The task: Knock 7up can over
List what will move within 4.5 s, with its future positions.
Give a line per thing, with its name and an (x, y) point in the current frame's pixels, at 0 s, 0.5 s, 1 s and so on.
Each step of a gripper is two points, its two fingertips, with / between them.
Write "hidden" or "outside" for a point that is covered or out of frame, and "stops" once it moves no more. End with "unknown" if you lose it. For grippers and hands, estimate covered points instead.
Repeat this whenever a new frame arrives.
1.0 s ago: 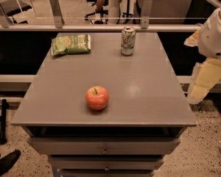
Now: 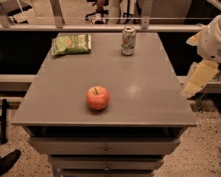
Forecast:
green and silver 7up can: (128, 41) (128, 41) (128, 41) (128, 41) (128, 41) (126, 41) (114, 44) (100, 49) (90, 56) (89, 55)
robot gripper: (185, 95)/(187, 42) (165, 75)/(177, 34) (151, 67)/(165, 32) (138, 60)/(152, 32) (127, 55)/(140, 31) (119, 54)/(130, 33) (109, 55)/(118, 34) (102, 56)/(106, 33) (99, 54)/(100, 29) (105, 55)/(108, 27)

